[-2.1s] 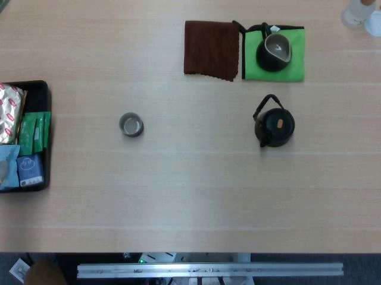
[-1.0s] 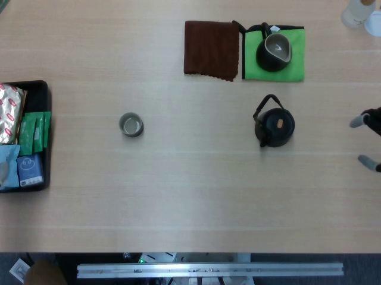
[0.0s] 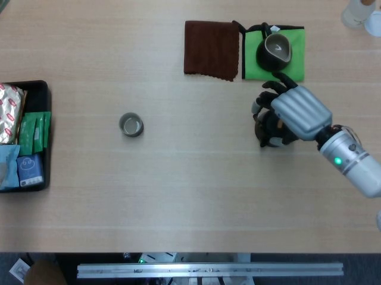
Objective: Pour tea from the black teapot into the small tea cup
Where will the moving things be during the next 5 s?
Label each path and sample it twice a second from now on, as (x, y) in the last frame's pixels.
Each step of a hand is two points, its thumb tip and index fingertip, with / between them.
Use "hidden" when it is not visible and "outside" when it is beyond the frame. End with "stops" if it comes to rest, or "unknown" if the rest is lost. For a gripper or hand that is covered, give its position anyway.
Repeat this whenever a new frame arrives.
black teapot: (274, 125) (274, 125) (278, 128) (279, 129) (281, 130) (281, 131) (281, 131) (281, 131) (284, 132) (286, 135) (287, 136)
right robot hand: (271, 141)/(254, 112) (263, 137)/(247, 109) (272, 136)/(257, 108) (283, 146)/(267, 118) (304, 161)/(286, 132) (310, 163)/(295, 137) (306, 164)/(295, 143) (308, 166)/(297, 147) (313, 171)/(302, 151) (315, 176)/(308, 160) (304, 170)/(310, 158)

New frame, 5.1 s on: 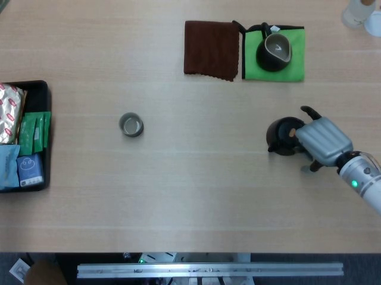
black teapot: (287, 137) (294, 143) (297, 140) (299, 134) (300, 129) (304, 125) (310, 121) (321, 116) (331, 111) (338, 110) (340, 111)
left robot hand: outside outside outside outside outside outside outside (50, 162)/(57, 124) (91, 154)/(104, 116) (115, 146)/(129, 110) (120, 141)/(131, 107)
right robot hand: (302, 169)/(310, 158) (298, 161)/(308, 148) (290, 153)/(311, 140) (286, 142)/(315, 133) (291, 128)/(318, 128) (298, 118)/(320, 124) (304, 114)/(324, 121) (314, 109)/(334, 116) (324, 105)/(344, 112) (330, 103)/(350, 111) (333, 104)/(353, 112)

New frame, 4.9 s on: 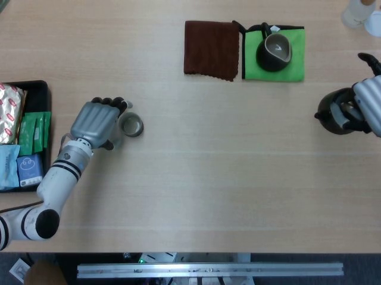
black teapot: (340, 111) (342, 112) (346, 111) (348, 112) (347, 112) (351, 111) (357, 110) (359, 111) (357, 111) (340, 113) (311, 115)
small grey tea cup: (131, 125) (131, 125) (131, 125) (135, 126) (150, 129) (180, 140) (198, 149) (202, 149) stops
left robot hand: (120, 141)/(130, 106) (123, 140)/(131, 110) (129, 138)/(137, 113) (133, 139)/(141, 114) (147, 142)/(156, 117) (175, 152)/(187, 127) (193, 160)/(206, 136) (197, 161)/(210, 137) (193, 158)/(207, 130) (160, 138)/(175, 105) (109, 121)/(119, 84)
right robot hand: (333, 104)/(352, 112) (335, 105)/(355, 113) (341, 103)/(360, 112) (343, 104)/(362, 112) (342, 105)/(361, 112) (346, 105)/(366, 112) (352, 104)/(372, 112) (354, 104)/(374, 112) (351, 105)/(371, 113) (332, 109)/(352, 115) (300, 114)/(320, 119)

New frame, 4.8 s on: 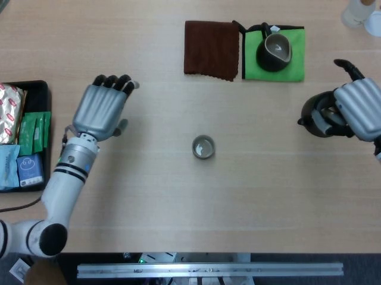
black teapot: (323, 114) (293, 118) (271, 124) (251, 125) (236, 123) (226, 121) (225, 120) (227, 119) (230, 122) (242, 123) (271, 125)
left robot hand: (125, 121)/(138, 85) (84, 121)/(92, 83) (61, 148)/(68, 108) (49, 165)/(55, 124) (45, 169)/(49, 128) (44, 169)/(47, 128) (43, 170)/(45, 129) (44, 170)/(47, 129) (46, 171)/(50, 130) (49, 170)/(54, 129) (53, 173)/(58, 132)
right robot hand: (314, 112)/(334, 118) (279, 118)/(299, 121) (255, 125)/(275, 127) (233, 129)/(251, 130) (214, 128)/(233, 129) (204, 132)/(222, 131) (202, 133)/(220, 130) (204, 131)/(222, 129) (206, 132)/(224, 131) (226, 125)/(244, 127) (258, 123)/(276, 125)

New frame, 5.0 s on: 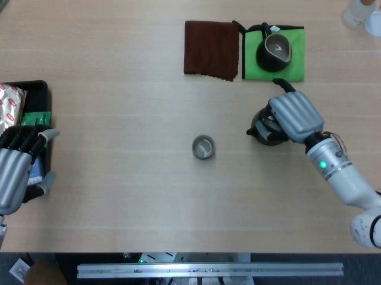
black teapot: (271, 125) (273, 131) (275, 134) (277, 137) stops
left robot hand: (53, 173)/(58, 132) (53, 174)/(58, 134) (52, 176)/(58, 136) (53, 177)/(59, 137) (55, 178)/(60, 137) (56, 178)/(62, 138) (57, 178)/(63, 138) (58, 178)/(65, 139) (56, 177)/(62, 138) (49, 170)/(52, 129) (38, 159)/(39, 118)
right robot hand: (258, 123)/(276, 125) (260, 128)/(278, 131) (262, 132)/(280, 135) (265, 138)/(281, 138) (269, 141)/(282, 140) (269, 143)/(281, 141) (270, 146)/(280, 141) (265, 155)/(276, 139) (272, 151)/(268, 120) (291, 133)/(275, 91) outside

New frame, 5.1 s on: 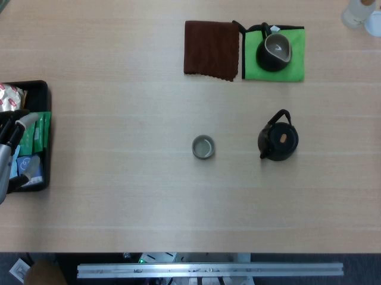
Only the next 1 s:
left robot hand: (36, 157)/(37, 116) (30, 160)/(29, 118) (28, 160)/(27, 119)

